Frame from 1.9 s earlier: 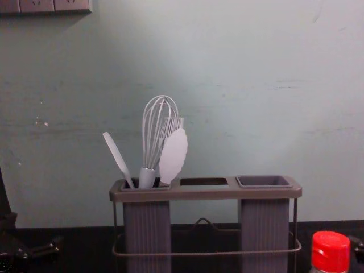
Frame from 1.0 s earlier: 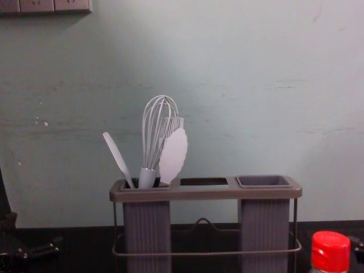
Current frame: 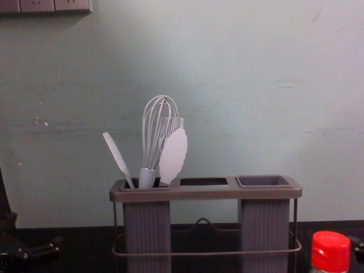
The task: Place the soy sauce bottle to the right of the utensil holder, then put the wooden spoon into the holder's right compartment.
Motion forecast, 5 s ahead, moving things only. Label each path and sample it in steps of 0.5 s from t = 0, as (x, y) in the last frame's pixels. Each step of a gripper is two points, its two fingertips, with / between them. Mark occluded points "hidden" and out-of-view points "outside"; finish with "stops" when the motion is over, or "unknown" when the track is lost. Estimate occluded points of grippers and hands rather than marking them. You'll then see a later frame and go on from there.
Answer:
soy sauce bottle with red cap: (330, 254) (330, 254) (330, 254) (330, 254) (330, 254) (330, 254) (330, 254) (334, 252) (350, 247) (356, 238) (348, 234)
right gripper: (351, 240)/(363, 222) (353, 244)/(363, 226) outside outside outside (295, 267)/(344, 237) (286, 261)/(329, 234) (294, 253)/(331, 235) (323, 233)/(352, 220) (339, 205)/(363, 195) (329, 195)/(357, 187)

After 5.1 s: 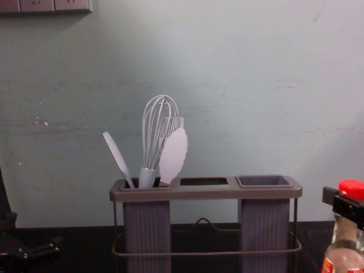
soy sauce bottle with red cap: (346, 234) (333, 230) (328, 230) (326, 233) stops
right gripper: (326, 195)/(355, 187) (314, 187)/(343, 181) (310, 186)/(339, 180) (307, 180)/(342, 173) (315, 175)/(357, 165) (309, 200)/(354, 182) (283, 251)/(332, 225) (288, 267)/(341, 252) (284, 271)/(338, 259) (284, 271)/(338, 260) outside

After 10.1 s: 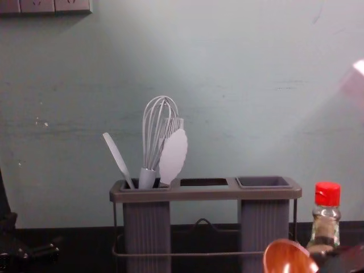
wooden spoon: (289, 260) (315, 227) (329, 183) (330, 179) (327, 176) (311, 151) (286, 111) (272, 95) (261, 84) (255, 88) (253, 104)
right gripper: (262, 272)/(315, 260) (280, 234)/(332, 212) (289, 170)/(345, 151) (290, 163)/(348, 144) (286, 158)/(344, 139) (271, 126)/(327, 109) (248, 75)/(301, 64) (237, 58)/(287, 48) (229, 48)/(277, 40) (225, 55)/(271, 48) (225, 73)/(269, 66)

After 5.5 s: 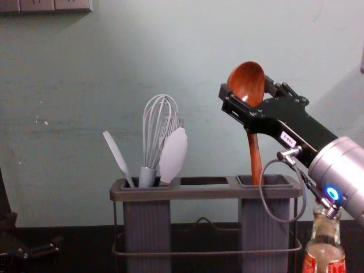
wooden spoon: (250, 119) (252, 132) (246, 139) (240, 145) (237, 151) (234, 156) stops
right gripper: (224, 91)/(267, 84) (226, 110)/(269, 103) (226, 117)/(272, 109) (249, 101)/(293, 93) (287, 74)/(325, 66) (326, 47)/(358, 39) (357, 59)/(363, 52) (352, 113)/(363, 102) (350, 167)/(363, 154) (347, 197)/(363, 182) (345, 208)/(363, 192)

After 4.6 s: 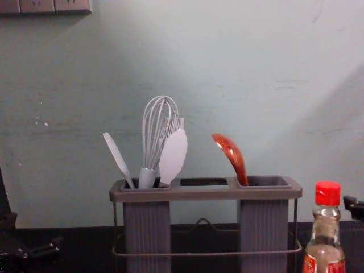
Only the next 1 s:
right gripper: (347, 201)/(363, 186) (344, 209)/(363, 193) (344, 208)/(363, 192)

